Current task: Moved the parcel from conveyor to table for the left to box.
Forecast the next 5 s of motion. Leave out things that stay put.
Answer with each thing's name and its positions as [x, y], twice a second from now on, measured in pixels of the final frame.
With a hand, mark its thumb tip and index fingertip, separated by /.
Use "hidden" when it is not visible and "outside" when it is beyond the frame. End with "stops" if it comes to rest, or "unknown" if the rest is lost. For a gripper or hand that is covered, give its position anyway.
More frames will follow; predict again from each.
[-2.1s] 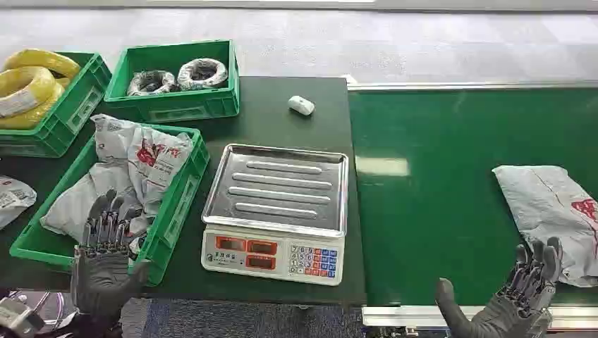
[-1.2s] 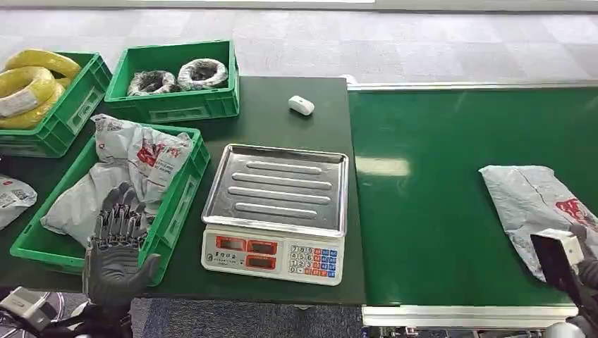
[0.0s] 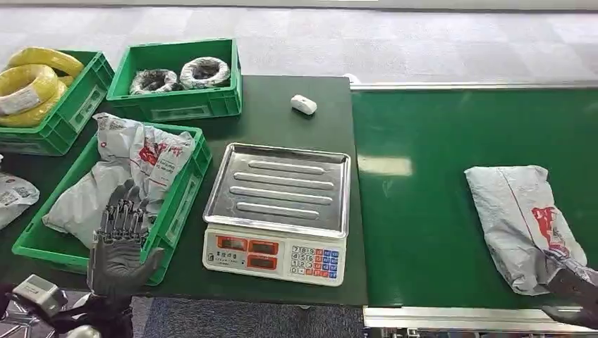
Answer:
grey plastic parcel with red logo: [521, 227] [512, 228] [501, 228] [492, 227] [488, 229] [481, 230] [471, 229] [462, 228] [454, 229] [445, 229] [427, 229]
left robot hand: [161, 249]/[146, 199] [155, 256]/[130, 195] [152, 255]/[123, 193] [151, 255]/[122, 192] [153, 259]/[127, 194] [155, 255]/[129, 190] [151, 260]/[122, 194] [153, 263]/[124, 196] [164, 265]/[138, 195] [170, 266]/[147, 196] [171, 268]/[147, 198]
right robot hand: [544, 309]/[545, 253] [515, 291]/[491, 247] [503, 277]/[484, 248] [500, 269]/[483, 234] outside [562, 314]/[551, 257] [545, 270]/[538, 214] [528, 229]/[522, 174] [505, 199]/[498, 147] [465, 208]/[454, 160] [405, 253]/[387, 211]

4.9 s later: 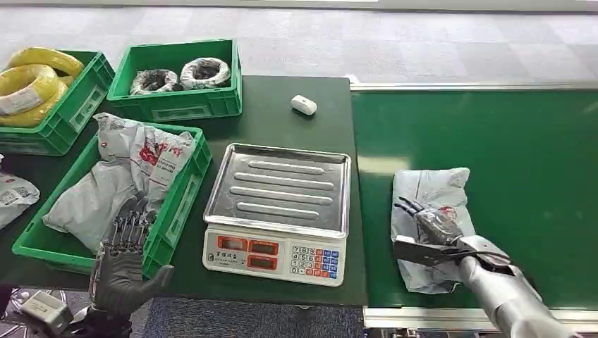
grey plastic parcel with red logo: [433, 230] [410, 230] [404, 231] [407, 221] [405, 222] [401, 226] [391, 233] [400, 226] [450, 178] [445, 115] [351, 120]
left robot hand: [171, 267]/[147, 198] [172, 267]/[146, 195] [171, 260]/[143, 190] [167, 261]/[139, 194] [167, 263]/[140, 196] [165, 262]/[138, 195] [165, 261]/[138, 195] [162, 260]/[133, 195] [158, 265]/[127, 199] [178, 262]/[152, 192] [210, 251]/[193, 184]
right robot hand: [411, 247]/[394, 204] [385, 269]/[363, 234] [380, 260]/[368, 238] [407, 217]/[396, 189] [443, 161]/[427, 124] [421, 215]/[406, 178] [398, 245]/[388, 217] [402, 232]/[394, 210] [448, 167]/[442, 143] [450, 105]/[444, 73] [350, 109]/[341, 77]

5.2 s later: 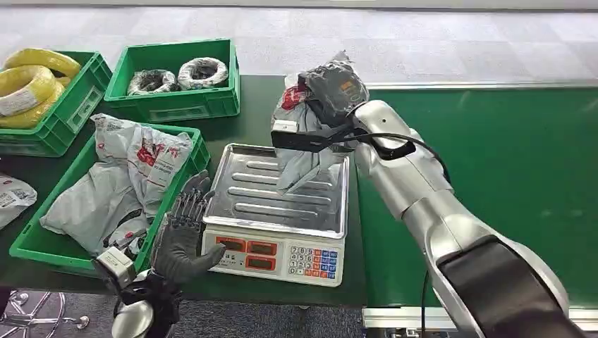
grey plastic parcel with red logo: [313, 121] [305, 154] [298, 161] [293, 167] [290, 184] [288, 197] [288, 197] [288, 197] [288, 197] [289, 199] [290, 204]
grey plastic parcel with red logo: hidden hidden hidden hidden hidden [592, 171] [591, 175] [588, 178] [587, 181] [585, 186] [582, 191]
left robot hand: [223, 247]/[209, 180] [222, 244]/[207, 179] [215, 246]/[200, 182] [208, 251]/[192, 187] [202, 256]/[184, 191] [195, 262]/[176, 196] [191, 271]/[169, 204] [205, 224]/[174, 153] [236, 141]/[207, 57] [291, 158]/[309, 89] [317, 211]/[345, 166]
right robot hand: [310, 110]/[300, 79] [297, 131]/[277, 80] [296, 125]/[274, 54] [298, 116]/[280, 53] [298, 117]/[281, 76] [315, 101]/[306, 78] [397, 19]/[423, 0] [475, 25]/[566, 10] [445, 131]/[576, 71] [429, 176]/[531, 144] [417, 199]/[511, 169]

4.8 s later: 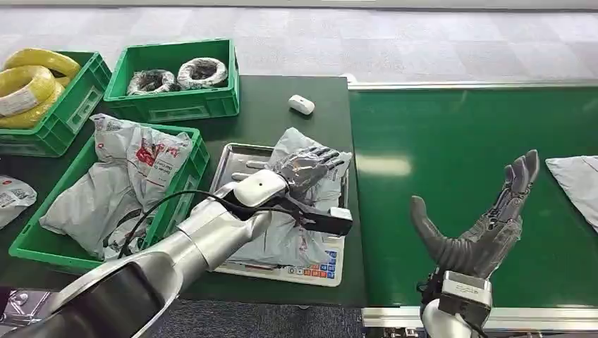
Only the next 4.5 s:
grey plastic parcel with red logo: [290, 202] [291, 207] [288, 211] [281, 211] [268, 166] [212, 113] [146, 106] [122, 118] [119, 128] [118, 134]
grey plastic parcel with red logo: [583, 190] [581, 194] [579, 199] [577, 204] [573, 208] [570, 212] [563, 212] [556, 212] [551, 213] [548, 213]
left robot hand: [318, 210]/[344, 161] [316, 212]/[346, 174] [314, 209]/[333, 186] [305, 195]/[318, 179] [264, 137]/[276, 120] [183, 84]/[192, 65] [100, 86]/[106, 67] [75, 100]/[79, 81] [83, 106]/[85, 87] [88, 110]/[89, 91]
right robot hand: [417, 197]/[509, 167] [419, 203]/[513, 172] [407, 209]/[502, 171] [399, 214]/[494, 171] [394, 217]/[486, 171] [392, 218]/[481, 171] [388, 220]/[475, 170] [387, 220]/[473, 169] [389, 218]/[476, 169] [390, 218]/[478, 169]

